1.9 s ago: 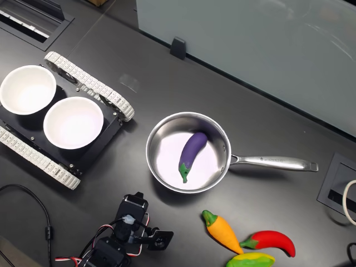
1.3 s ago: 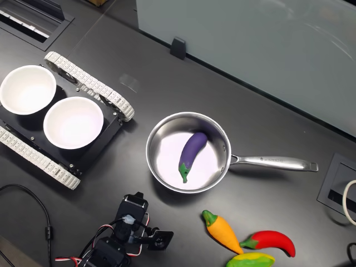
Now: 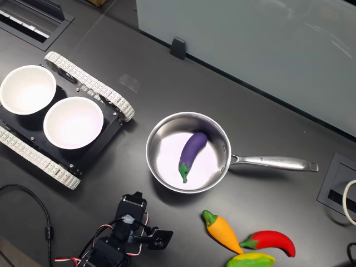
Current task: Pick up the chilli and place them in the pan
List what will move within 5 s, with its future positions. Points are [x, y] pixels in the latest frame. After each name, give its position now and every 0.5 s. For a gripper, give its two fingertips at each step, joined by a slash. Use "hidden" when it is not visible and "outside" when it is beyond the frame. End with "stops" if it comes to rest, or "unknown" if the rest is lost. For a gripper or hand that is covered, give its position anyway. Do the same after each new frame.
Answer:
black robot gripper: [139, 193]/[138, 196] [140, 194]/[139, 197] [141, 195]/[140, 198] [142, 193]/[141, 196] [146, 193]/[145, 196] [164, 193]/[163, 196] [182, 193]/[181, 197] [201, 198]/[199, 201] [221, 204]/[218, 207] [241, 216]/[239, 219] [257, 231]/[254, 234]

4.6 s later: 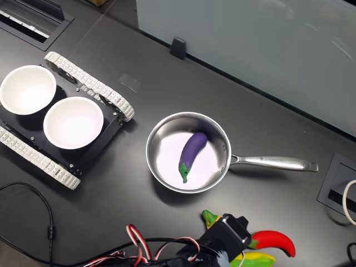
black robot gripper: [245, 219]/[243, 221] [260, 234]/[256, 237] [274, 246]/[270, 249] [284, 254]/[279, 258] [296, 260]/[287, 265] [310, 263]/[291, 266] [315, 265]/[289, 266] [314, 265]/[283, 266] [313, 253]/[276, 266] [309, 242]/[271, 266] [298, 237]/[265, 262]

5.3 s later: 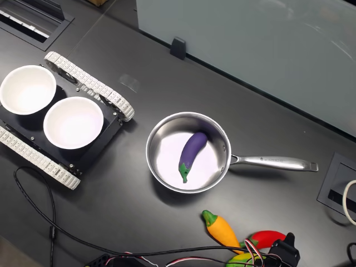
red chilli pepper: [270, 241] [268, 239] [266, 238] [264, 237] [268, 245] [286, 241] [295, 228] [290, 210] [265, 182] [231, 160] [200, 143]
black robot gripper: [291, 234]/[261, 260] [285, 232]/[260, 256] [279, 230]/[258, 252] [271, 230]/[258, 248] [274, 238]/[263, 253] [296, 240]/[282, 250] [307, 228]/[293, 237] [301, 210]/[288, 219] [275, 182]/[263, 192] [241, 158]/[232, 169] [209, 137]/[201, 151]

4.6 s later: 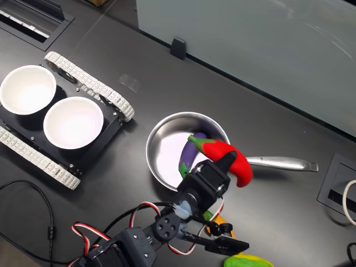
red chilli pepper: [225, 156] [194, 139] [188, 142] [183, 145] [180, 147] [181, 150] [173, 166] [169, 172] stops
black robot gripper: [234, 153]/[225, 165] [203, 133]/[195, 147] [197, 136]/[190, 150] [191, 139]/[185, 153] [188, 141]/[182, 155] [190, 137]/[180, 158] [193, 127]/[176, 160] [186, 121]/[168, 164] [164, 140]/[149, 184] [150, 163]/[139, 199] [149, 169]/[139, 199]

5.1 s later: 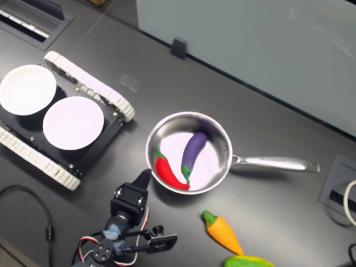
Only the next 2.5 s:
black robot gripper: [149, 170]/[139, 199] [146, 182]/[140, 199] [146, 194]/[144, 197] stops

